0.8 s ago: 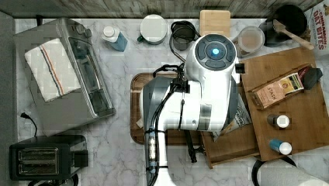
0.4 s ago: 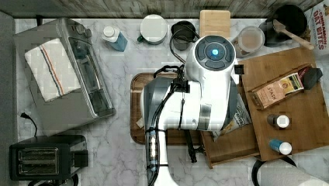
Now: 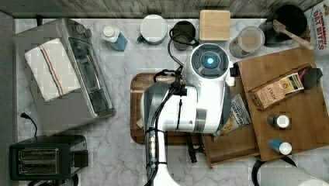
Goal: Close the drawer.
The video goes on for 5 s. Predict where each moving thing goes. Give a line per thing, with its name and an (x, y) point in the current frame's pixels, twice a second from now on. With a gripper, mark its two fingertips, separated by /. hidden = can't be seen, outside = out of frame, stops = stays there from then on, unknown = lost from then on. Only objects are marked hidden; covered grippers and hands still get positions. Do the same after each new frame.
wooden drawer with black handle: (230, 116) (230, 116) (230, 116) (230, 116) (230, 116) (230, 116) (230, 116) (233, 115) (248, 111) (264, 106) (273, 104)
bag of potato chips: (226, 117) (226, 117) (226, 117) (226, 117) (226, 117) (226, 117) (226, 117) (229, 116) (243, 113) hidden hidden
gripper: (193, 87)/(189, 84) (177, 98)/(173, 95) (156, 100)/(152, 100) (159, 114)/(155, 114) (160, 116)/(156, 116) (168, 129)/(164, 129) (172, 128)/(168, 128) (180, 125)/(177, 126) (198, 118)/(194, 120) (221, 111)/(218, 112) (228, 108)/(224, 109)

